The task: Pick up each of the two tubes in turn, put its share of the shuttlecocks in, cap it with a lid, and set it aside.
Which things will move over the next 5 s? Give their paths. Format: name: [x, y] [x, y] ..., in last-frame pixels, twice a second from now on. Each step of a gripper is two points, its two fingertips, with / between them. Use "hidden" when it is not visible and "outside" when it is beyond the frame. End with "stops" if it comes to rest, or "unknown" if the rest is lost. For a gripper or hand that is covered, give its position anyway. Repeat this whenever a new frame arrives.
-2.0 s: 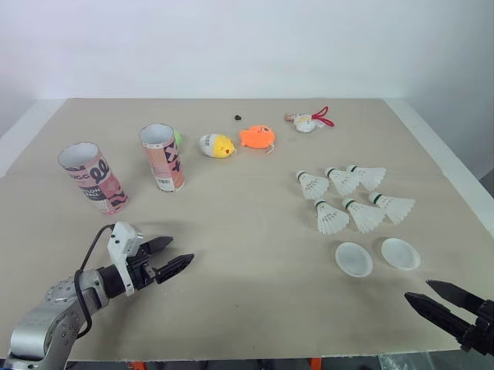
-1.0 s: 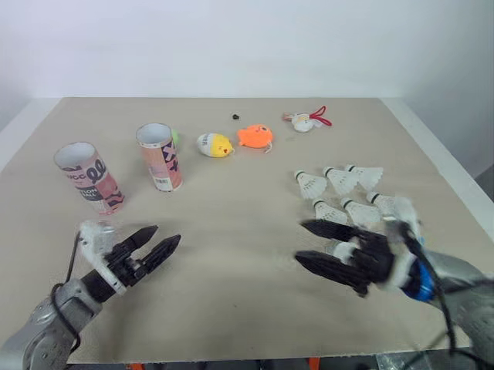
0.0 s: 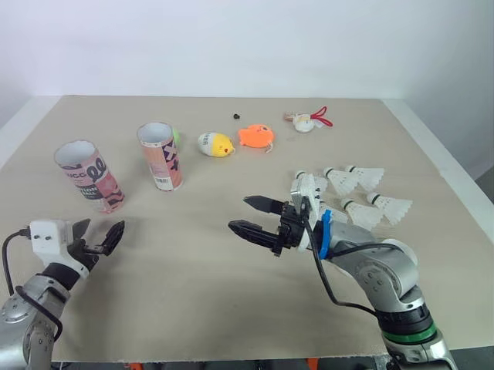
pink tube with dark lettering: [90, 177] [90, 175] [90, 174] [91, 171] [102, 174] [163, 205] [200, 217] [204, 216] [205, 215] [207, 216] [207, 219]
white shuttlecock: [328, 217] [328, 217] [328, 217] [328, 217] [329, 217] [332, 219] [328, 217] [329, 217] [330, 217] [331, 217] [308, 213]
white shuttlecock: [310, 185] [310, 185] [310, 185] [310, 185] [311, 185] [315, 186] [311, 185] [312, 185] [312, 185] [313, 186] [297, 185]
left gripper: [90, 219]/[123, 220] [88, 202]/[124, 201] [87, 187]/[124, 185] [88, 184]/[123, 181] [100, 186]/[130, 189] [159, 212]/[168, 237] [184, 221]/[187, 247] [187, 217]/[190, 243] [188, 216]/[192, 242] [190, 218]/[194, 245] [191, 221]/[194, 247]
right gripper: [243, 199]/[228, 224] [242, 198]/[227, 225] [242, 198]/[226, 225] [243, 199]/[227, 226] [251, 204]/[236, 231] [285, 222]/[272, 254] [323, 234]/[293, 255] [331, 229]/[298, 239] [329, 219]/[295, 224] [324, 214]/[299, 216] [303, 214]/[292, 216]

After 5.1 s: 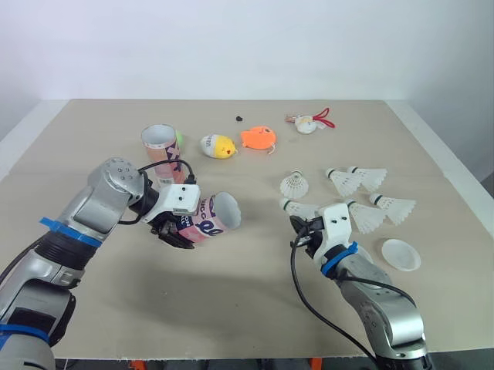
white shuttlecock: [303, 212] [274, 173] [248, 202] [226, 213] [216, 216] [216, 216] [216, 217] [216, 217] [216, 217] [216, 217] hidden
white shuttlecock: [294, 185] [289, 183] [287, 183] [287, 183] [287, 183] [288, 183] [293, 183] [305, 183] [300, 179] [280, 179] [255, 193]
right gripper: [298, 214]/[290, 217] [275, 184]/[269, 190] [254, 205]/[249, 216] [255, 193]/[245, 214] [267, 177]/[249, 199] [273, 176]/[249, 191] [285, 175]/[260, 191] [298, 172]/[275, 188] [293, 178]/[284, 184] [283, 187]/[279, 192] [266, 195]/[264, 212]

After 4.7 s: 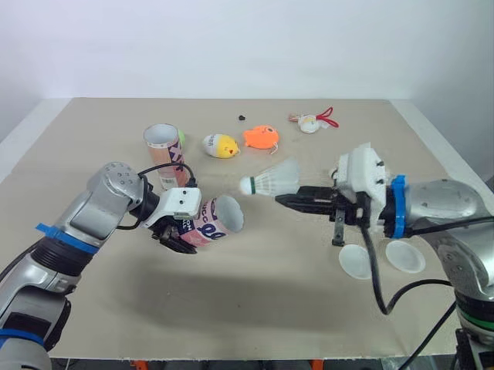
pink tube with dark lettering: [210, 220] [212, 220] [215, 221] [220, 224] [222, 225] [221, 224] [220, 224] [221, 224] [221, 224] [223, 224] [226, 224]
white shuttlecock: [272, 180] [243, 202] [226, 218] [230, 220] [232, 221] [231, 220] [230, 220] hidden hidden hidden hidden
white shuttlecock: hidden hidden hidden [377, 221] [378, 221] [377, 221] [366, 220] [317, 218] [269, 217] [240, 216] [240, 218]
white plastic lid: [358, 261] [361, 263] [363, 265] [365, 265] [366, 267] stops
left gripper: [193, 225]/[197, 253] [195, 225]/[200, 253] [199, 226]/[203, 254] [203, 228]/[207, 255] [205, 229]/[208, 257] [204, 229]/[208, 257] [204, 229]/[208, 257] [204, 229]/[208, 257] [205, 230]/[209, 257] stops
right gripper: [279, 194]/[275, 199] [258, 195]/[257, 222] [288, 204]/[280, 238] [393, 226]/[365, 242] [392, 233]/[365, 243] [377, 224]/[349, 230] [357, 221]/[352, 224] [310, 215]/[307, 227] [263, 208]/[262, 230] [242, 198]/[242, 227] [261, 183]/[259, 214]

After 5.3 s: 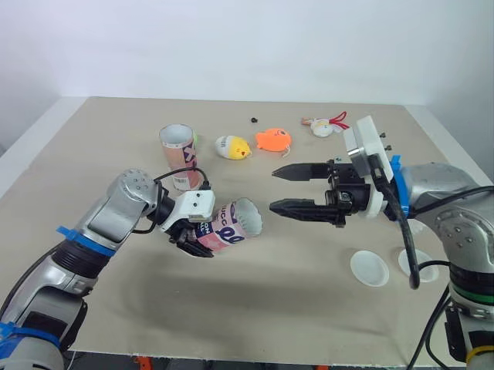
pink tube with dark lettering: [228, 224] [231, 225] [233, 225] [241, 222] [259, 217] [262, 218] [244, 228] [242, 229] [241, 228] [247, 227] [253, 226]
white shuttlecock: [240, 219] [241, 220] [241, 221] [250, 217] [267, 209] [270, 210] [253, 221] [249, 223] [248, 222] [254, 221] [261, 218]
white plastic lid: [369, 268] [369, 268] [367, 267] [369, 267] [366, 266] [364, 264] [360, 263] stops
left gripper: [210, 228]/[214, 257] [214, 228]/[219, 257] [216, 228]/[221, 256] [225, 227]/[231, 255] [249, 223]/[256, 252] [252, 225]/[259, 254] [232, 234]/[235, 262] [229, 234]/[232, 263] [228, 234]/[231, 263] [233, 234]/[236, 262] [243, 233]/[247, 261]
right gripper: [272, 173]/[269, 206] [246, 221]/[245, 226] [232, 217]/[232, 222] [251, 203]/[252, 209] [300, 180]/[300, 186] [312, 184]/[311, 189] [270, 220]/[271, 226] [244, 228]/[245, 234] [233, 224]/[235, 229] [252, 211]/[254, 216] [296, 194]/[296, 199]

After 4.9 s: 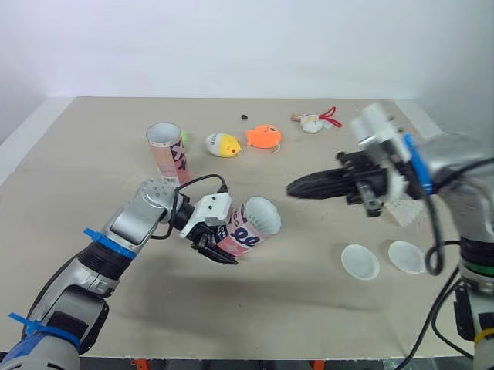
pink tube with dark lettering: [248, 227] [275, 218] [272, 228] [273, 230] [275, 232] stops
white shuttlecock: [256, 220] [279, 208] [275, 217] [276, 220] [278, 223] [279, 225] [279, 225] [279, 224] [277, 222] hidden hidden
white plastic lid: [360, 261] [357, 258] [358, 259] [358, 261] [359, 262] [359, 264] [347, 224] [329, 196] [297, 212] [282, 218] [283, 220]
left gripper: [235, 234]/[239, 263] [274, 227]/[282, 255] [272, 235]/[280, 265] [274, 236]/[281, 266] [275, 237]/[282, 267] [276, 238]/[283, 267] [276, 238]/[284, 267] [276, 238]/[283, 267] [273, 240]/[281, 270] stops
right gripper: [286, 187]/[286, 193] [337, 220]/[337, 224] [354, 228]/[351, 246] [355, 234]/[352, 247] [355, 240]/[353, 249] [355, 246]/[354, 251] [345, 204]/[344, 210] [328, 175]/[327, 181] [288, 189]/[289, 195] [271, 196]/[274, 201] [271, 200]/[273, 204]

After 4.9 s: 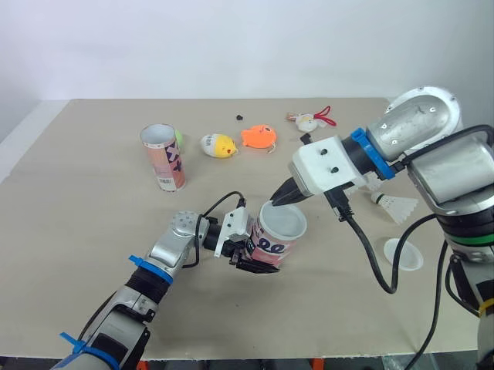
pink tube with dark lettering: [276, 234] [276, 234] [271, 234] [265, 232] stops
white plastic lid: [283, 220] [284, 220] [277, 219] [270, 216] [273, 216] [275, 216] [273, 217] [272, 217] stops
left gripper: [272, 240]/[280, 270] [272, 240]/[280, 270] [268, 240]/[276, 269] [264, 239]/[272, 268] [266, 240]/[274, 269] [267, 239]/[275, 268] [267, 239]/[274, 268] [267, 238]/[275, 268] [268, 237]/[276, 267] [255, 233]/[257, 268] [228, 225]/[229, 264]
right gripper: [270, 200]/[272, 204] [272, 201]/[275, 205] [265, 200]/[269, 207] [248, 193]/[259, 214] [240, 180]/[257, 219] [262, 210]/[267, 221] [265, 221]/[268, 226] [275, 216]/[278, 220] [306, 192]/[307, 197] [323, 214]/[318, 241] [301, 233]/[291, 267]

